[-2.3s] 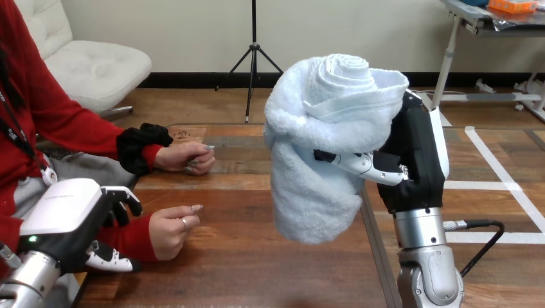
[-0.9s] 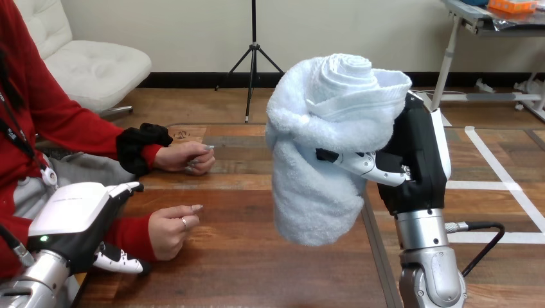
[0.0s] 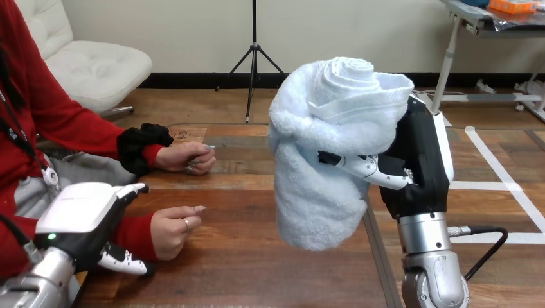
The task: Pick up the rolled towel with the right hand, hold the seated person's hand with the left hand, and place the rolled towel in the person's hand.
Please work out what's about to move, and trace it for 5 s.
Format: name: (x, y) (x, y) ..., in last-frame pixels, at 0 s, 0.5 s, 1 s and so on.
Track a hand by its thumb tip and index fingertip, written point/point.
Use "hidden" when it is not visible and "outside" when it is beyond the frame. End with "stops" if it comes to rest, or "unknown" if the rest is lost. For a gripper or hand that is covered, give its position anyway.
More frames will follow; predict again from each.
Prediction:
rolled white towel: (332, 149) (333, 148) (333, 148) (336, 143) (340, 138) (341, 139) (341, 137) (336, 143) (323, 168) (310, 197) (303, 217)
left robot hand: (152, 271)/(147, 188) (152, 267)/(148, 186) (144, 258)/(145, 187) (136, 254)/(137, 196) (128, 249)/(129, 205) (129, 249)/(129, 205) (132, 251)/(129, 206) (138, 253)/(134, 205) (145, 255)/(138, 207) (147, 259)/(140, 209) (148, 264)/(139, 211)
right robot hand: (318, 157)/(346, 119) (319, 156)/(347, 118) (320, 155)/(347, 117) (323, 151)/(352, 112) (326, 147)/(356, 107) (328, 147)/(358, 107) (328, 145)/(359, 105) (322, 150)/(350, 111) (310, 171)/(330, 133) (299, 193)/(311, 159) (291, 209)/(300, 177)
human hand (with ring) on the left: (205, 208)/(200, 222) (206, 208)/(201, 223) (212, 212)/(204, 224) (215, 216)/(206, 227) (218, 220)/(208, 231) (218, 220)/(208, 231) (219, 218)/(209, 230) (221, 218)/(212, 229) (225, 216)/(217, 228) stops

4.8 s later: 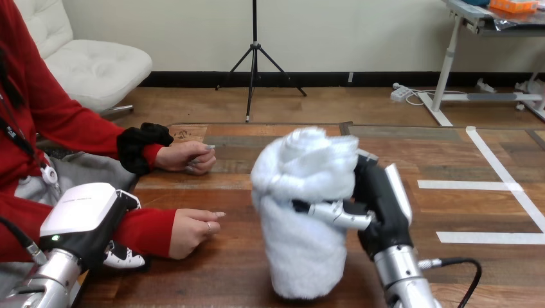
rolled white towel: (304, 212) (301, 224) (296, 219) (289, 219) (284, 217) (279, 214) (274, 211) (257, 205) (259, 197) (262, 196) (265, 203)
left robot hand: (147, 263)/(139, 210) (148, 266)/(140, 213) (149, 271)/(141, 215) (153, 274)/(145, 218) (158, 271)/(149, 215) (167, 263)/(156, 207) (178, 256)/(166, 196) (204, 231)/(189, 167) (209, 224)/(192, 158) (209, 225)/(192, 158) (209, 228)/(192, 162)
right robot hand: (293, 205)/(302, 173) (288, 214)/(296, 184) (282, 208)/(290, 177) (272, 207)/(279, 175) (267, 204)/(273, 172) (260, 203)/(267, 169) (252, 199)/(259, 164) (241, 196)/(244, 157) (244, 191)/(247, 149) (250, 189)/(255, 147) (255, 199)/(259, 155)
human hand (with ring) on the left: (225, 214)/(219, 228) (225, 216)/(220, 230) (227, 220)/(221, 234) (229, 226)/(223, 242) (212, 214)/(228, 235) (213, 189)/(240, 215) (214, 173)/(245, 198) (221, 139)/(258, 163) (228, 125)/(272, 146) (233, 123)/(276, 141) (230, 119)/(278, 141)

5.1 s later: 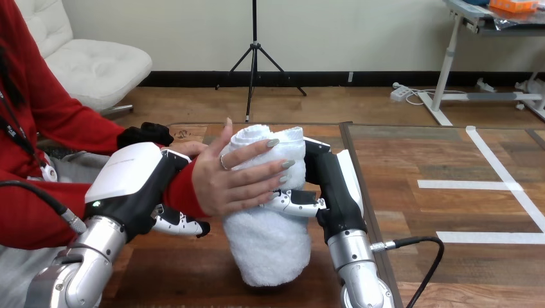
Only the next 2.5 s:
rolled white towel: (266, 204) (267, 203) (266, 198) (266, 192) (267, 187) (266, 178)
left robot hand: (209, 229)/(192, 163) (209, 228)/(192, 162) (209, 226)/(193, 158) (212, 223)/(196, 152) (213, 221)/(199, 147) (218, 223)/(205, 140)
right robot hand: (256, 201)/(260, 157) (256, 200)/(261, 155) (250, 196)/(260, 150) (248, 190)/(260, 143) (248, 188)/(260, 139) (246, 184)/(264, 131)
human hand (with ring) on the left: (229, 118)/(278, 141) (232, 134)/(276, 136) (232, 136)/(271, 128) (232, 133)/(268, 120) (232, 128)/(268, 117) (236, 117)/(270, 115)

